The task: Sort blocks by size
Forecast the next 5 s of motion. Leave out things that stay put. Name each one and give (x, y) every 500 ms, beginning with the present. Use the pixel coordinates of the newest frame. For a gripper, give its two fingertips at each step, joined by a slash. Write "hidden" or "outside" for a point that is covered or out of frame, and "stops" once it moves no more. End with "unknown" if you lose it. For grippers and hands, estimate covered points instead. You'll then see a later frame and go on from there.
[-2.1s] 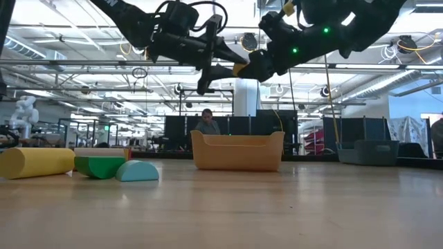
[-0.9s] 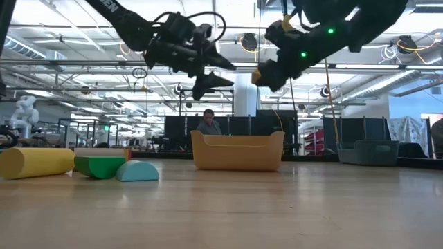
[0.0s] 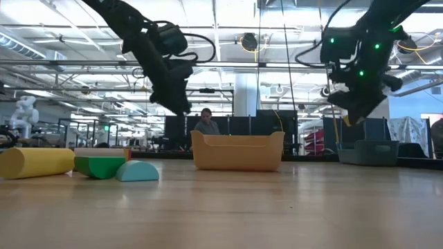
small red block: (127, 154) (127, 154) (127, 154) (127, 154) (127, 154) (127, 154) (127, 154) (127, 154) (153, 135) (195, 103) (223, 71)
robot's left gripper: (182, 117)/(188, 114) (175, 121)/(180, 119) (160, 125)/(165, 125) (137, 129)/(143, 131) (115, 136)/(128, 139) (122, 144)/(135, 145) (114, 157)/(128, 160) (123, 160)/(133, 162) (143, 148)/(152, 147) (202, 108)/(208, 101) (229, 75)/(233, 65)
robot's right gripper: (354, 125)/(360, 122) (364, 147)/(374, 143) (355, 141)/(369, 135) (332, 124)/(344, 121) (321, 117)/(334, 116) (319, 116)/(330, 115) (318, 116)/(330, 114) (318, 116)/(329, 114) (317, 114)/(325, 113) (282, 92)/(287, 92) (255, 76)/(260, 74)

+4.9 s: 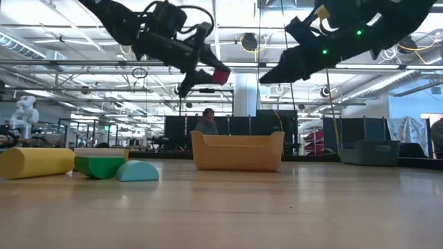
small red block: (221, 76) (229, 61) (230, 58) (235, 64) (255, 79) (306, 105) (354, 119) (361, 131) hidden hidden hidden
robot's left gripper: (226, 80)/(230, 70) (235, 63)/(238, 52) (236, 63)/(239, 52) (235, 64)/(239, 51) (228, 76)/(232, 62) (217, 96)/(223, 84) (197, 118)/(205, 112) (185, 124)/(193, 121) (164, 127)/(172, 130) (135, 136)/(139, 141) (119, 138)/(125, 143)
robot's right gripper: (259, 80)/(263, 79) (236, 67)/(244, 65) (224, 61)/(233, 58) (227, 63)/(231, 61) (251, 79)/(255, 77) (309, 110)/(314, 107) (354, 123)/(360, 120) (361, 137)/(369, 132) (359, 136)/(369, 131) (337, 127)/(345, 123) (321, 120)/(329, 118)

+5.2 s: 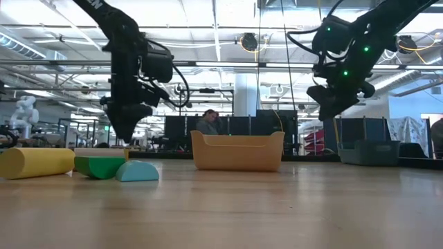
small yellow block: (125, 155) (125, 155) (130, 155) (156, 139) (207, 98) (219, 81) (222, 75) (225, 70) (251, 78) (291, 91) (332, 104)
robot's left gripper: (121, 139)/(127, 143) (118, 150)/(124, 155) (123, 158)/(127, 161) (156, 141)/(160, 140) (210, 102)/(213, 95) (221, 88)/(224, 80) (227, 79)/(229, 70) (227, 78)/(230, 69) (220, 86)/(225, 71) (184, 81)/(190, 71) (167, 85)/(172, 76)
robot's right gripper: (320, 120)/(328, 118) (320, 120)/(328, 118) (319, 120)/(326, 118) (298, 107)/(304, 107) (262, 92)/(267, 91) (238, 88)/(243, 82) (217, 84)/(225, 76) (219, 80)/(224, 76) (231, 82)/(235, 77) (275, 101)/(279, 96) (340, 112)/(345, 107)

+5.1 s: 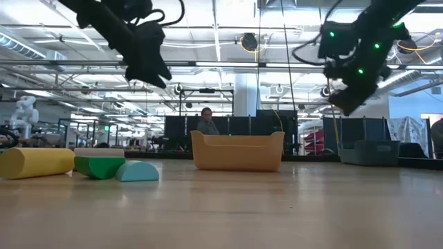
small yellow block: (340, 107) (354, 131) hidden hidden hidden hidden hidden hidden hidden hidden hidden
small green block: hidden hidden hidden hidden hidden hidden hidden hidden hidden (186, 129) (209, 103)
robot's left gripper: (165, 89)/(170, 80) (153, 101)/(159, 97) (148, 104)/(154, 100) (140, 107)/(147, 106) (130, 115)/(141, 116) (110, 142)/(121, 150) (103, 150)/(113, 158) (110, 156)/(120, 163) (121, 159)/(126, 162) (175, 143)/(180, 142) (216, 105)/(219, 98)
robot's right gripper: (348, 115)/(353, 111) (357, 140)/(363, 137) (360, 144)/(368, 141) (351, 142)/(363, 137) (329, 114)/(339, 113) (322, 108)/(332, 108) (323, 108)/(332, 108) (322, 108)/(332, 108) (321, 107)/(331, 107) (292, 96)/(298, 100) (257, 90)/(261, 89)

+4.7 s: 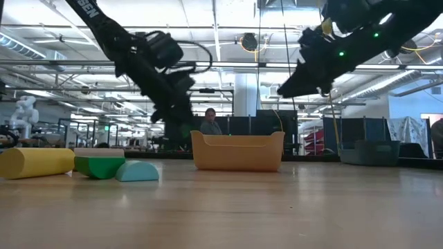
small green block: (186, 129) (214, 93) (223, 71) (227, 60) (230, 60) (239, 64) (287, 87) (341, 113) (355, 127) (356, 131) (353, 140)
robot's left gripper: (196, 129)/(200, 125) (223, 93)/(225, 85) (230, 75)/(231, 65) (234, 62)/(235, 51) (235, 60)/(235, 48) (231, 62)/(230, 45) (221, 80)/(220, 65) (217, 88)/(218, 74) (206, 110)/(209, 99) (182, 107)/(187, 102) (150, 124)/(155, 122)
robot's right gripper: (276, 93)/(281, 96) (249, 80)/(254, 79) (237, 77)/(246, 70) (214, 65)/(225, 60) (221, 65)/(227, 60) (233, 69)/(239, 65) (281, 88)/(286, 85) (337, 118)/(343, 114) (347, 131)/(355, 128) (348, 136)/(358, 133) (344, 137)/(359, 133)

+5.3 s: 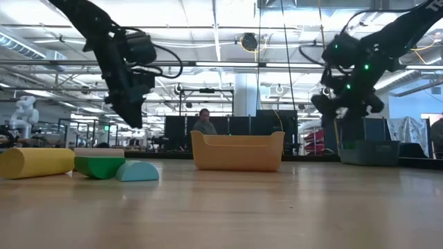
small blue block: hidden hidden hidden hidden (129, 155) (132, 155) (133, 155) (154, 141) (191, 111) (210, 85) (226, 64)
robot's left gripper: (134, 128)/(139, 129) (104, 128)/(114, 133) (102, 146)/(111, 151) (108, 146)/(119, 149) (124, 147)/(135, 148) (128, 147)/(140, 147) (128, 159)/(139, 160) (153, 154)/(159, 153) (209, 105)/(214, 97) (228, 74)/(231, 64) (231, 68)/(233, 57)
robot's right gripper: (322, 127)/(338, 126) (304, 115)/(318, 117) (299, 111)/(312, 114) (298, 111)/(312, 114) (299, 112)/(312, 114) (300, 114)/(314, 116) (299, 114)/(312, 116) (289, 108)/(299, 112) (268, 78)/(271, 81) (241, 71)/(248, 71) (219, 69)/(229, 68)

